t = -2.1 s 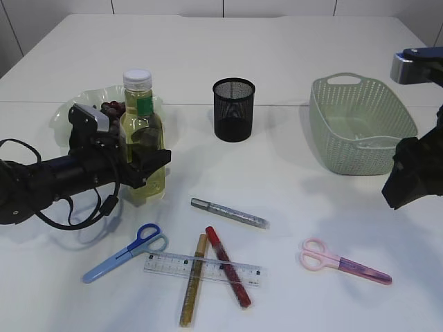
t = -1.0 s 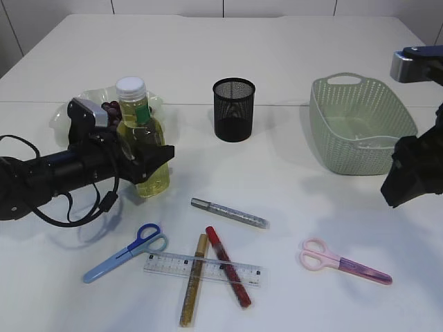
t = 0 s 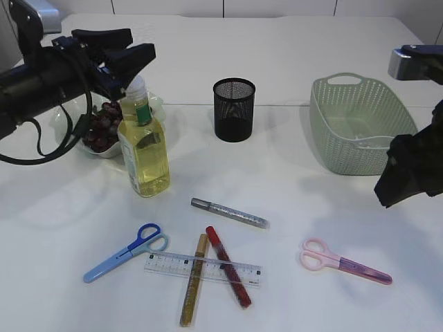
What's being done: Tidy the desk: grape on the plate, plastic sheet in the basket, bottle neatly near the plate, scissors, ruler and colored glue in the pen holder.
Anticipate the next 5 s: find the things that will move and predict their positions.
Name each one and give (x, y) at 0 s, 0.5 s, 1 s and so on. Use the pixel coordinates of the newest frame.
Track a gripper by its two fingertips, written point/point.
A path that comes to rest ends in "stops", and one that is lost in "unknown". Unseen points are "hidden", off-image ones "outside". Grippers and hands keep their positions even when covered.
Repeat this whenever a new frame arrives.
robot's left gripper: (130, 37)/(148, 49) (82, 15)/(93, 19) (19, 60)/(32, 60) (9, 112)/(25, 113) (19, 183)/(45, 189) (11, 208)/(44, 218) (7, 210)/(40, 219) (17, 211)/(50, 217) (21, 208)/(52, 214) stops
robot's right gripper: (383, 200)/(423, 191) (382, 203)/(422, 194) (384, 203)/(423, 194) (387, 204)/(425, 193) (385, 204)/(424, 193) (365, 199)/(404, 194) (362, 209)/(401, 201) (365, 231)/(398, 216) (348, 266)/(361, 238) (336, 272)/(346, 244) (333, 273)/(342, 245)

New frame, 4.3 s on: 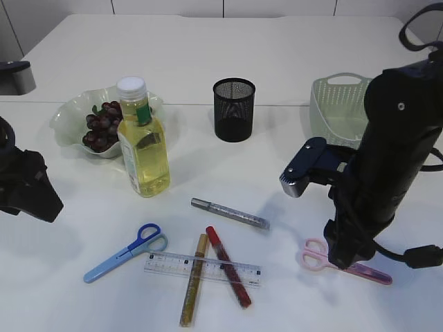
pink scissors: (341, 264) (341, 264) (341, 264) (341, 264) (340, 265) (339, 266) (337, 266) (332, 267) (328, 269) (327, 261) (328, 250)
robot's right gripper: (339, 265)/(350, 237) (336, 278)/(345, 250) (334, 281)/(342, 253) (333, 283)/(341, 255) (332, 272)/(336, 258) (331, 272)/(335, 258) (329, 270)/(333, 259) (320, 273)/(325, 262) (319, 274)/(324, 263) (320, 279)/(325, 268) (320, 258)/(325, 247)

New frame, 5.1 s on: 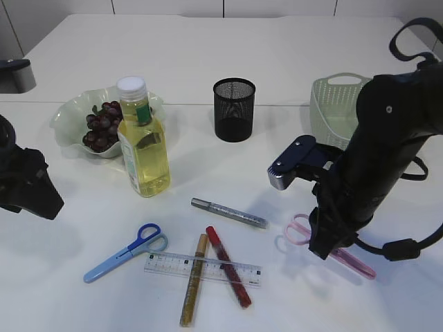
pink scissors: (328, 248) (300, 170) (273, 78) (256, 78) (240, 88) (230, 98) (232, 108) stops
robot's left gripper: (25, 205)/(53, 209) (25, 204)/(53, 209) (24, 206)/(52, 211) (22, 206)/(50, 211) (22, 206)/(50, 211) (22, 206)/(50, 211) (22, 206)/(50, 211) (24, 202)/(52, 207) (37, 203)/(58, 218) (79, 230)/(96, 249) (98, 238)/(114, 255)
robot's right gripper: (319, 251)/(325, 240) (294, 183)/(301, 177) (267, 76)/(276, 73) (247, 27)/(255, 26) (234, 44)/(242, 41) (224, 58)/(240, 52) (244, 31)/(263, 31) (302, 4)/(328, 10) (377, 105)/(411, 103) (390, 176)/(424, 173) (390, 175)/(423, 172)

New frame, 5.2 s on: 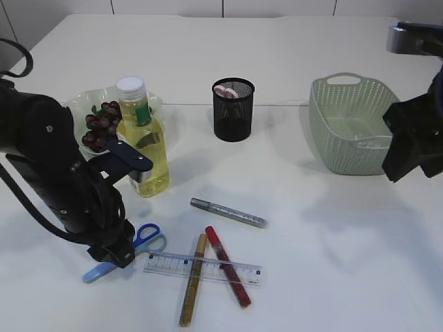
blue scissors: (129, 252) (129, 252) (129, 252) (129, 252) (128, 253) (127, 255) (130, 257) (131, 258) (130, 260) (128, 251) (126, 237)
clear plastic ruler: (203, 269) (203, 269) (203, 269) (203, 269) (203, 269) (203, 269) (203, 269) (203, 269) (203, 269) (210, 269) (216, 269)
robot's left gripper: (110, 241)/(126, 258) (117, 242)/(133, 259) (117, 240)/(131, 258) (118, 245)/(131, 262) (115, 251)/(124, 264) (106, 262)/(112, 272) (111, 266)/(115, 273) (112, 265)/(115, 273) (111, 265)/(115, 272) (111, 251)/(114, 258) (105, 242)/(109, 250)
robot's right gripper: (389, 174)/(422, 171) (389, 174)/(422, 171) (388, 172)/(421, 169) (384, 172)/(417, 170) (379, 170)/(411, 168) stops

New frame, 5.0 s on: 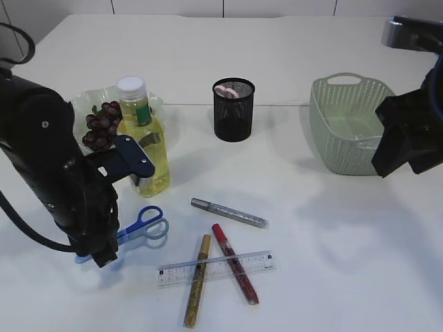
blue scissors: (125, 236) (137, 180) (152, 156) (163, 157) (174, 158) (181, 157) (181, 156) (180, 155) (195, 130) (218, 93) (241, 56)
robot's left gripper: (105, 240)/(108, 248) (114, 190)/(118, 197) (130, 166)/(135, 173) (153, 170)/(158, 176) (157, 171)/(163, 177) (158, 169)/(163, 176) (159, 168)/(164, 174) (159, 167)/(164, 174) (155, 163)/(166, 176) (123, 168)/(141, 187) (93, 164)/(104, 171)
robot's right gripper: (378, 169)/(410, 167) (361, 164)/(392, 165) (305, 132)/(331, 140) (261, 120)/(281, 132) (216, 118)/(237, 127) (204, 133)/(225, 142) (193, 135)/(212, 148) (195, 136)/(198, 138) (196, 137)/(198, 139) (210, 131)/(212, 133) (251, 47)/(253, 49)

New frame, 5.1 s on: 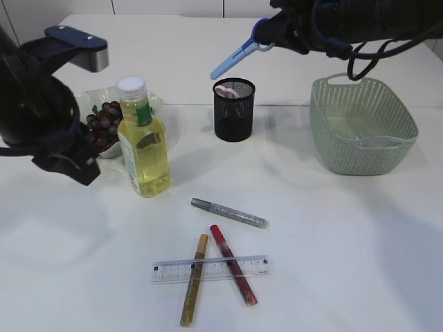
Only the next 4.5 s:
blue scissors: (244, 50) (250, 52) (253, 67) (240, 91) (233, 106) (234, 110) (234, 110) (234, 110) hidden hidden
robot's left gripper: (80, 170)/(90, 176) (25, 211)/(36, 216) (21, 212)/(33, 217) (24, 208)/(35, 214) (24, 207)/(35, 212) (19, 206)/(31, 212) (24, 193)/(42, 201) (25, 190)/(48, 199) (33, 183)/(56, 191) (36, 181)/(60, 188)
robot's right gripper: (257, 36)/(260, 37) (261, 30)/(263, 31) (264, 58)/(266, 59) (261, 62)/(270, 64) (256, 65)/(269, 70) (287, 76)/(303, 80) (260, 117)/(279, 111) (263, 249)/(274, 231) (231, 267)/(230, 235) (221, 281)/(220, 250)

